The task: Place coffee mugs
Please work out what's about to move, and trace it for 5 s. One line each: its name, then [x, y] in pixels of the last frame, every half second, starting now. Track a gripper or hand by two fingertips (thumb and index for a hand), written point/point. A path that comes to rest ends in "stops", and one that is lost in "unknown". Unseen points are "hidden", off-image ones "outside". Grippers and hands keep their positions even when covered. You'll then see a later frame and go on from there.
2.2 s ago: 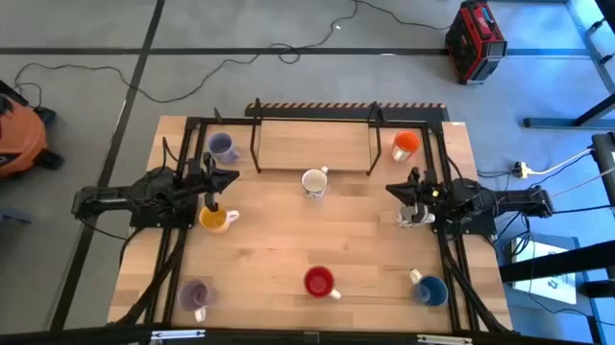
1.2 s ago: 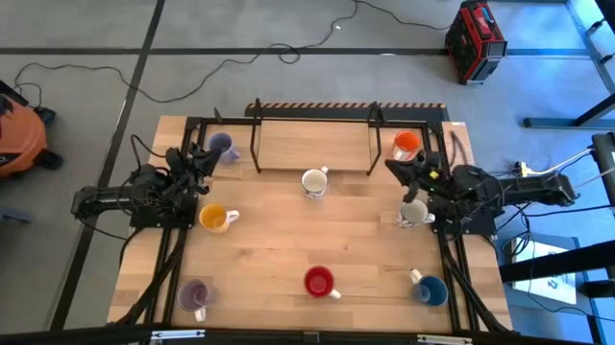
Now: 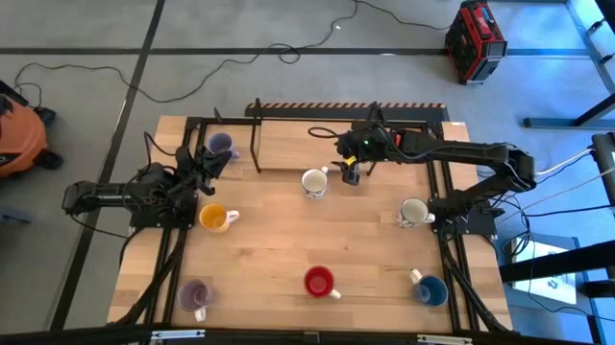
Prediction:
robot's left gripper: [232, 153]/[232, 153] [242, 152]/[242, 153] [246, 156]/[246, 156] stops
robot's right gripper: [331, 163]/[334, 147] [330, 168]/[331, 152] [333, 173]/[333, 158] [328, 176]/[327, 161] [324, 185]/[319, 170] [323, 196]/[319, 184] [322, 190]/[321, 184] stops

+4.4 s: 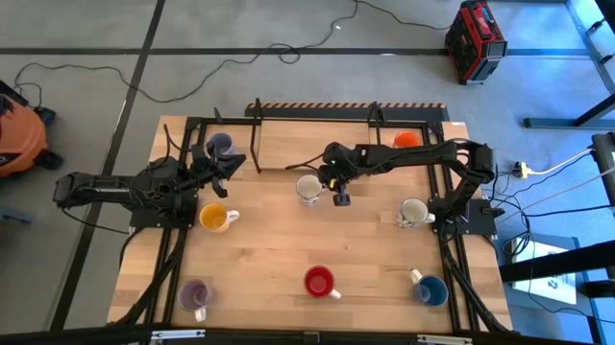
white patterned mug: [309, 190] [310, 188] [312, 179] [316, 163] [318, 160] [317, 167] [315, 178] [313, 189] stops
robot's left gripper: [247, 156]/[247, 157] [247, 156]/[247, 157] [247, 157]/[247, 157] [247, 157]/[247, 157] [247, 156]/[247, 157] [246, 155]/[246, 156] [250, 158]/[250, 158] [252, 160]/[252, 161] [252, 160]/[252, 161] [265, 165]/[265, 166] [287, 154]/[287, 155]
robot's right gripper: [323, 188]/[322, 185] [323, 188]/[323, 185] [324, 179]/[324, 176] [327, 167]/[328, 165] [341, 143]/[342, 141] [342, 141]/[344, 139] [327, 189]/[327, 186] [326, 193]/[326, 190] [332, 193]/[334, 181] [356, 192]/[357, 179] [359, 197]/[360, 184]

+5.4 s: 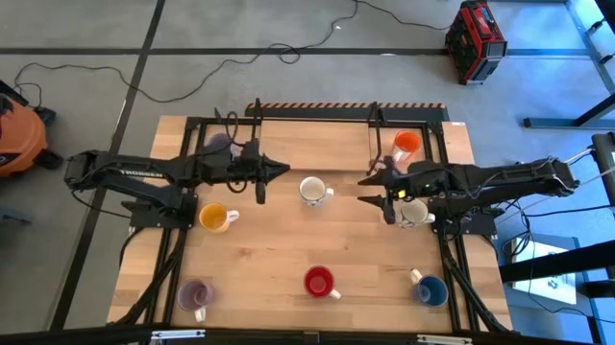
white patterned mug: [313, 192] [313, 192] [313, 192] [315, 191] [316, 191] [318, 191] [330, 170] [341, 143] [349, 124] [352, 119] [340, 122]
robot's left gripper: [290, 168]/[291, 169] [289, 187]/[289, 188] [289, 186]/[289, 187] [289, 186]/[289, 187] [289, 186]/[289, 187] [289, 184]/[289, 185] [289, 184]/[289, 185] [289, 184]/[290, 185] [289, 178]/[290, 179] stops
robot's right gripper: [357, 199]/[357, 186] [335, 201]/[338, 190] [326, 198]/[329, 187] [324, 201]/[324, 198] [324, 200]/[325, 198] [329, 198]/[330, 196] [338, 183]/[339, 181] [350, 151]/[352, 150] [348, 132]/[350, 131] [349, 130]/[352, 130] [344, 123]/[346, 123]

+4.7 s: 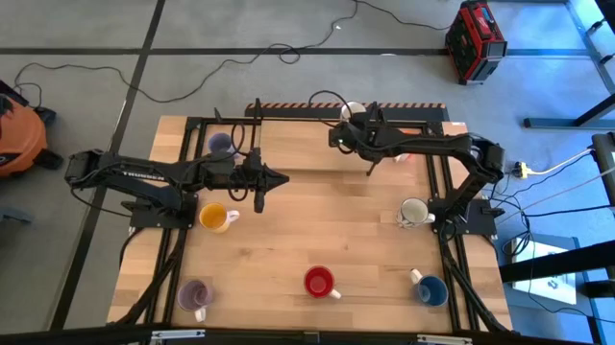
white patterned mug: [353, 119] [332, 125] [316, 131] [316, 137] stops
robot's left gripper: [290, 179]/[290, 180] [289, 178]/[289, 179] [281, 171]/[282, 172] [282, 169]/[282, 175] [281, 168]/[283, 177] [281, 175]/[281, 184] [266, 154]/[265, 163] [254, 135]/[253, 144] stops
robot's right gripper: [350, 129]/[353, 129] [333, 120]/[336, 119] [319, 145]/[321, 144] [321, 152]/[323, 151] [320, 154]/[332, 143] [342, 198]/[348, 182] [308, 194]/[312, 178] [257, 185]/[261, 170] [245, 221]/[245, 207] [238, 222]/[239, 209] [239, 212]/[240, 206]

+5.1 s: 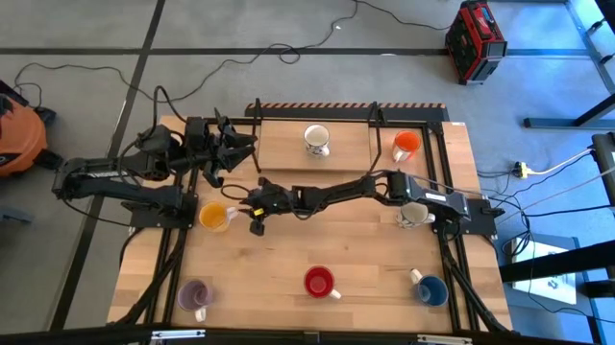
white patterned mug: [317, 141] [317, 141] [317, 141] [317, 141] [317, 141] [317, 141] [317, 141] [317, 141] [317, 141] [303, 132] [290, 124]
robot's left gripper: [257, 138]/[255, 147] [257, 138]/[255, 147] [261, 117]/[264, 125] [282, 146]/[285, 153] [290, 158]/[293, 166] [299, 150]/[302, 157] [314, 139]/[318, 146] [317, 140]/[319, 148] [316, 145]/[316, 153] [315, 149]/[315, 150] [289, 137]/[289, 138]
robot's right gripper: [239, 209]/[240, 204] [250, 208]/[250, 202] [292, 205]/[293, 198] [327, 199]/[329, 191] [343, 196]/[345, 189] [351, 194]/[353, 187] [358, 194]/[360, 187] [362, 189]/[364, 183] stops

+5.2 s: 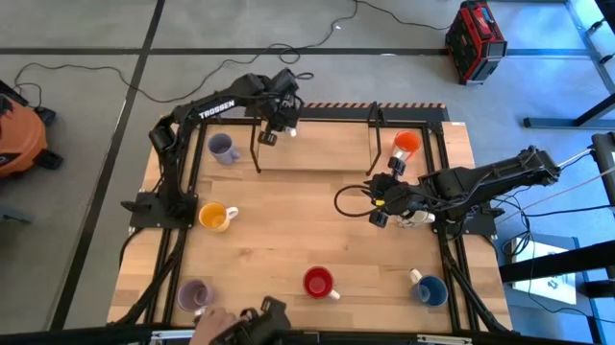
human hand: [234, 332]/[236, 317] [230, 331]/[233, 316] [227, 330]/[230, 315] [224, 329]/[227, 314] [225, 328]/[231, 312] [241, 328]/[242, 313] [264, 324]/[257, 316] [263, 324]/[254, 316] outside outside outside
robot's left gripper: [286, 128]/[285, 129] [279, 128]/[278, 129] [277, 131]/[277, 132] [277, 130]/[276, 132] [277, 127]/[276, 132] [284, 114]/[283, 120] [300, 115]/[300, 121] [290, 119]/[291, 126] [296, 126]/[296, 133] [330, 156]/[330, 163] [317, 180]/[316, 188]

